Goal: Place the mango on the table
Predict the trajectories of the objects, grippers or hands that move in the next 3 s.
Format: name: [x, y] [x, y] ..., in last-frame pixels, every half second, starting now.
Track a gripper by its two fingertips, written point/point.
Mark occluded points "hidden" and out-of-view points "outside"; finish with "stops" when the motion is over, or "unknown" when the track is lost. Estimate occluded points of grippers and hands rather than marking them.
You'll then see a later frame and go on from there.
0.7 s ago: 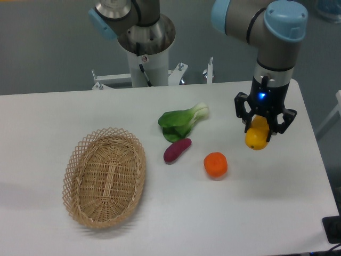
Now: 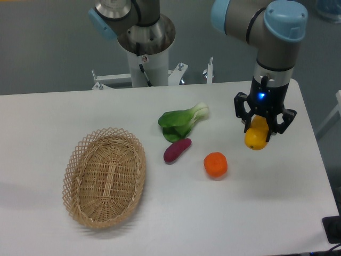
yellow mango: [257, 133] [255, 148] [237, 180] [212, 205] [200, 210] [197, 210] [195, 211]
gripper: [267, 139]/[248, 131] [266, 143]/[247, 135] [249, 189]/[230, 184] [217, 209]/[199, 205] [208, 211]/[189, 208] [208, 212]/[188, 208] [218, 213]/[188, 207]

